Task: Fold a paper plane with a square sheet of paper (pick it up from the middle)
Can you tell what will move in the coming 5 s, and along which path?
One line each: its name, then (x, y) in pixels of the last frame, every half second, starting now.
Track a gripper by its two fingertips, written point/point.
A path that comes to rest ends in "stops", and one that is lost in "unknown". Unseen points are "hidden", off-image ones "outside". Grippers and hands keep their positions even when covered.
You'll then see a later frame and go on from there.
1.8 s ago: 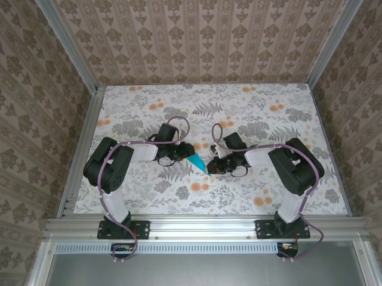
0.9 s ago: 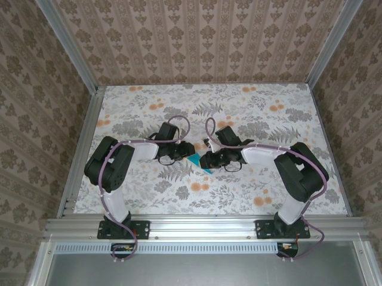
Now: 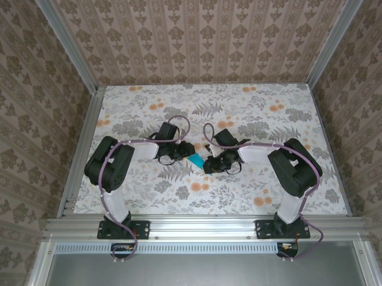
robot's right gripper: (204, 172)/(207, 171) (207, 173)/(209, 172) (214, 178)/(216, 178) (200, 163)/(202, 163) stops

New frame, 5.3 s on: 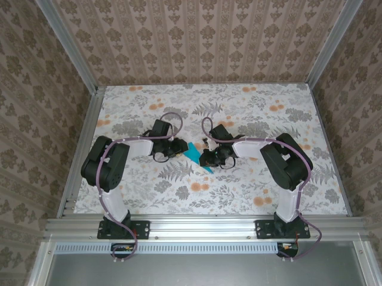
robot's left gripper: (182, 151)/(186, 149) (173, 147)/(178, 145) (188, 149)/(193, 148) (192, 157)/(196, 156) (185, 153)/(189, 152) (178, 149)/(181, 147) (177, 144)/(180, 143) (186, 153)/(189, 152) stops

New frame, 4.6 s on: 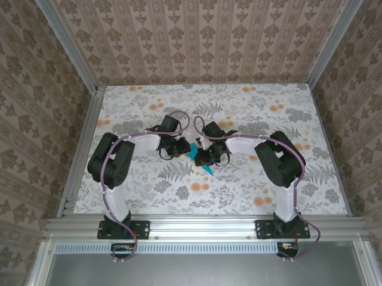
turquoise paper plane: (195, 155) (195, 155) (195, 155) (194, 155) (193, 155) (193, 155) (198, 151) (202, 147) (204, 145) (204, 147) (204, 150)
robot's left gripper: (186, 152)/(188, 151) (185, 153)/(188, 152) (185, 153)/(188, 152) (185, 152)/(188, 150) (182, 147)/(193, 145) (189, 151)/(202, 150) (188, 154)/(194, 154) (192, 147)/(192, 147) (196, 139)/(196, 139) (201, 143)/(201, 143) (197, 149)/(197, 149)
robot's right gripper: (196, 165)/(198, 165) (202, 169)/(204, 169) (208, 174)/(210, 174) (212, 174)/(216, 175) (218, 148)/(233, 148) (227, 147)/(245, 149) (227, 145)/(245, 148) (227, 145)/(245, 148) (226, 142)/(242, 146) (218, 145)/(230, 148) (207, 154)/(214, 155)

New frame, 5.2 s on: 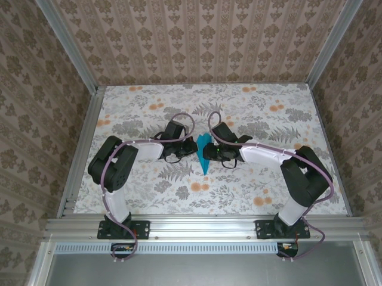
turquoise paper plane: (204, 151) (205, 151) (205, 152) (207, 153) (208, 153) (209, 151) (210, 141) (211, 131) stops
robot's left gripper: (196, 149)/(196, 149) (196, 149)/(196, 149) (196, 150)/(197, 150) (183, 147)/(188, 145) (172, 150)/(181, 146) (166, 152)/(178, 147) (145, 150)/(163, 142) (141, 154)/(160, 146) (141, 154)/(160, 146) (140, 155)/(159, 147) (116, 143)/(136, 132)
robot's right gripper: (205, 155)/(211, 156) (202, 157)/(209, 158) (205, 158)/(209, 158) (212, 159)/(214, 159) (210, 159)/(213, 159) (211, 158)/(212, 158) (211, 138)/(212, 138) (213, 136)/(214, 136) (211, 136)/(213, 136) (210, 128)/(217, 128) (233, 114)/(256, 115)

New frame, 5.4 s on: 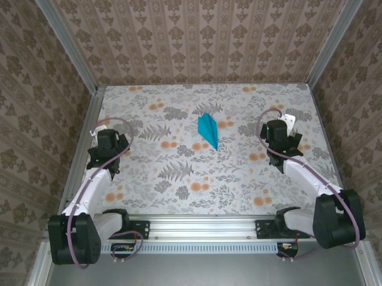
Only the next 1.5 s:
robot's left gripper: (98, 149)/(119, 140) (106, 141)/(127, 137) (114, 137)/(134, 136) (117, 137)/(137, 136)
robot's right gripper: (270, 127)/(292, 134) (263, 129)/(285, 132) (255, 133)/(275, 133) (257, 131)/(277, 132)

